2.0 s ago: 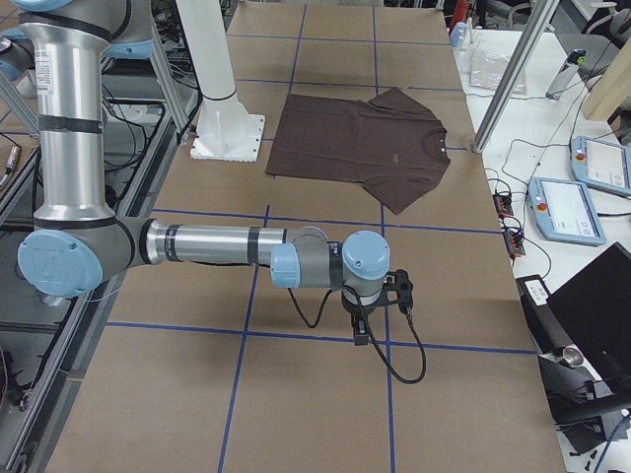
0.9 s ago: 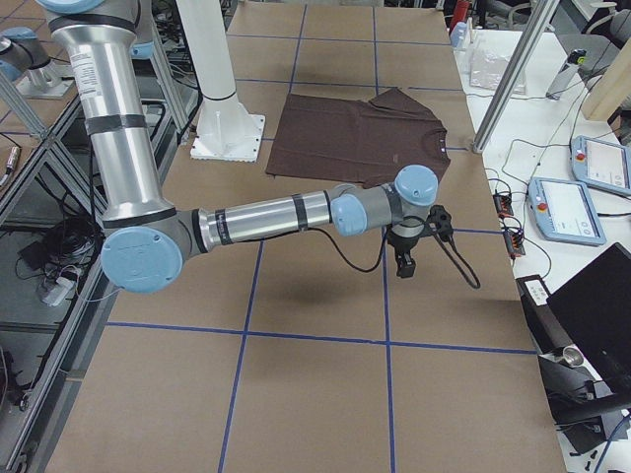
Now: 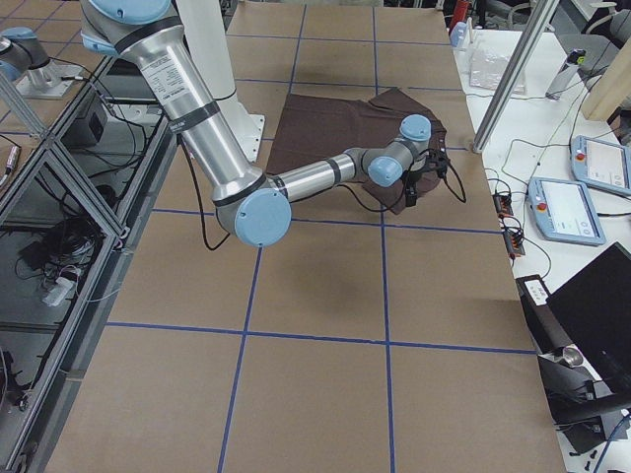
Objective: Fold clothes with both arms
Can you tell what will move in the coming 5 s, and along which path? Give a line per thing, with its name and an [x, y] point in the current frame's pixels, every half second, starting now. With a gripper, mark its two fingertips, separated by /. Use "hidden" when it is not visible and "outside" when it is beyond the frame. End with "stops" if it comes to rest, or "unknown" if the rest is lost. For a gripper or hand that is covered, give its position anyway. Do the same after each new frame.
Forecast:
robot's left gripper: outside outside outside outside outside outside outside outside outside outside outside/[388, 4]
robot's right gripper: [405, 184]/[408, 205] [397, 193]/[399, 213] [396, 198]/[398, 218] [395, 202]/[397, 220] [395, 202]/[396, 219] [395, 203]/[396, 214] [398, 196]/[398, 196] [402, 164]/[402, 165] [404, 142]/[404, 142] [402, 138]/[405, 145] [395, 135]/[398, 153]

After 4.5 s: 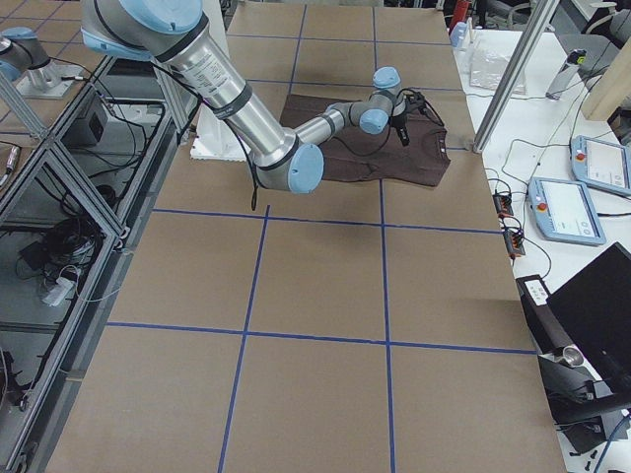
robot's left gripper: outside outside/[387, 3] [392, 33]/[394, 41] [390, 69]/[393, 78] [391, 83]/[394, 93] [392, 84]/[395, 94] [393, 86]/[396, 96] [394, 88]/[396, 95] [397, 92]/[397, 93] [403, 93]/[403, 94] [408, 104]/[408, 104]
robot's right gripper: [403, 139]/[405, 145] [395, 135]/[399, 152] [388, 144]/[388, 163] [387, 149]/[387, 168] [387, 148]/[387, 167] [387, 148]/[387, 167] [387, 148]/[387, 167] [387, 149]/[388, 168] [387, 150]/[387, 169] stops

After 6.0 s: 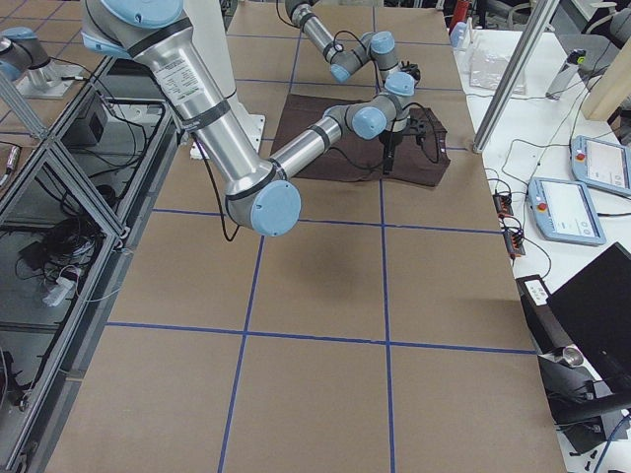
robot's left gripper: [400, 114]/[404, 122] [383, 98]/[387, 108] [376, 88]/[379, 98] [376, 87]/[378, 97] [376, 87]/[378, 96] [376, 86]/[378, 95] [376, 86]/[378, 95] [376, 85]/[378, 94] [376, 85]/[378, 94] [363, 80]/[368, 87] [322, 78]/[328, 85]
robot's right gripper: [386, 155]/[385, 174] [359, 157]/[355, 176] [313, 152]/[304, 169] [287, 157]/[277, 172] [280, 160]/[270, 175] [278, 164]/[268, 178] [273, 166]/[265, 178] [270, 169]/[266, 176] [268, 171]/[268, 171] [273, 163]/[273, 164] [277, 157]/[277, 158]

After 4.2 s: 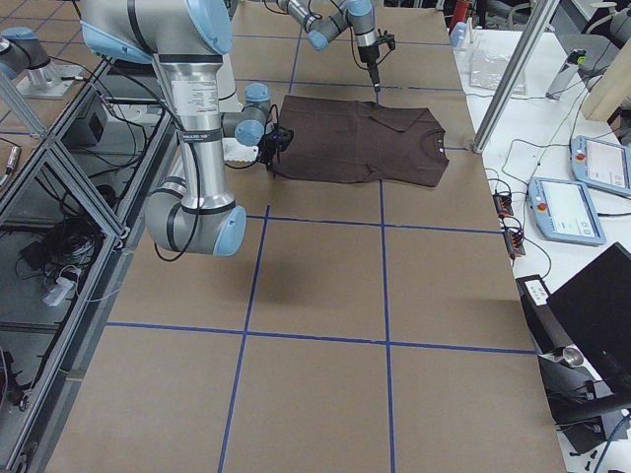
robot's left gripper: [375, 85]/[377, 93] [347, 77]/[352, 84] [306, 83]/[314, 91] [285, 91]/[293, 100] [285, 91]/[292, 100] [285, 92]/[291, 100] [287, 96]/[290, 100] [287, 97]/[289, 99] [289, 95]/[289, 95] [283, 90]/[283, 90] [264, 85]/[264, 85]
robot's right gripper: [270, 168]/[269, 168] [275, 160]/[275, 161] [279, 155]/[279, 155] [280, 151]/[280, 152] [281, 150]/[280, 151] [281, 150]/[281, 151] [281, 150]/[281, 151] [281, 150]/[281, 151] [282, 150]/[282, 150] [276, 151]/[275, 151] [257, 150]/[257, 151]

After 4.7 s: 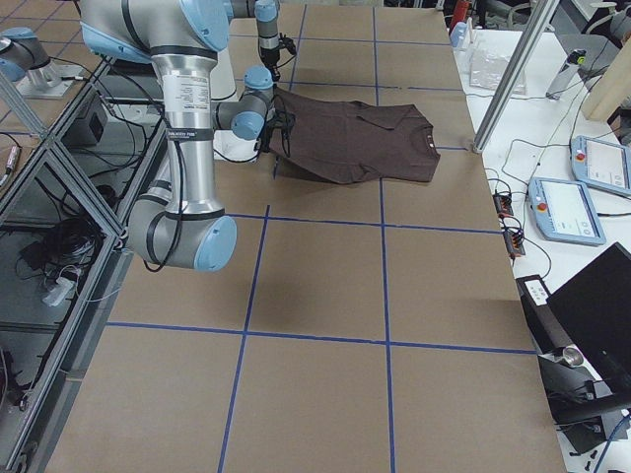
dark brown T-shirt: [352, 137] [355, 137] [359, 138] [363, 138] [371, 139] [378, 140] stops
robot's left gripper: [274, 89]/[274, 89] [263, 83]/[264, 83] [293, 73]/[293, 73] [334, 66]/[334, 66] [366, 69]/[366, 69] [383, 86]/[383, 86] [394, 90]/[394, 90] [400, 88]/[400, 88] stops
robot's right gripper: [266, 151]/[266, 152] [259, 150]/[259, 150] [297, 144]/[297, 145] [346, 141]/[345, 142] [393, 152]/[393, 153] [412, 159]/[412, 159] [412, 161]/[412, 162] [415, 164]/[415, 164] [415, 164]/[415, 165] [413, 160]/[413, 162] [413, 156]/[411, 168]

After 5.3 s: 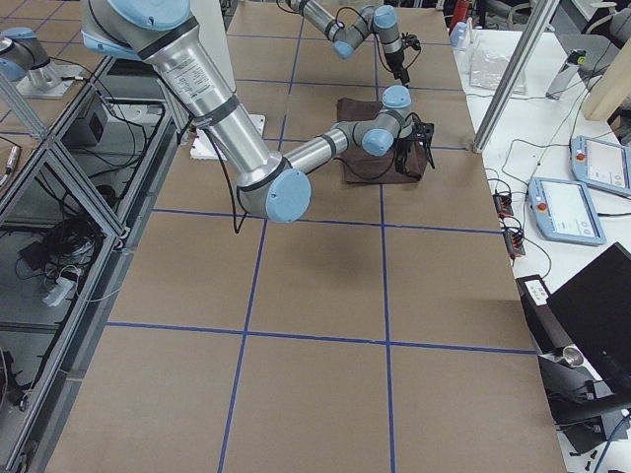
dark brown T-shirt: [383, 141] [383, 141] [383, 141] [383, 141] [374, 145] [356, 155] [342, 161] [328, 165] [317, 169] stops
robot's left gripper: [397, 81]/[405, 90] [397, 77]/[405, 86] [397, 76]/[405, 85] [397, 75]/[405, 84] [397, 75]/[405, 83] [397, 74]/[406, 83] [394, 76]/[403, 83] [373, 83]/[381, 90] [321, 107]/[331, 115] [314, 118]/[323, 125] [316, 119]/[323, 125]
robot's right gripper: [407, 153]/[402, 173] [370, 164]/[366, 182] [358, 170]/[355, 183] [354, 175]/[353, 185] [349, 179]/[349, 179] [316, 179]/[316, 179] [266, 178]/[266, 178] [270, 156]/[269, 166] [308, 136]/[305, 159] [317, 134]/[314, 158] [318, 134]/[315, 158]

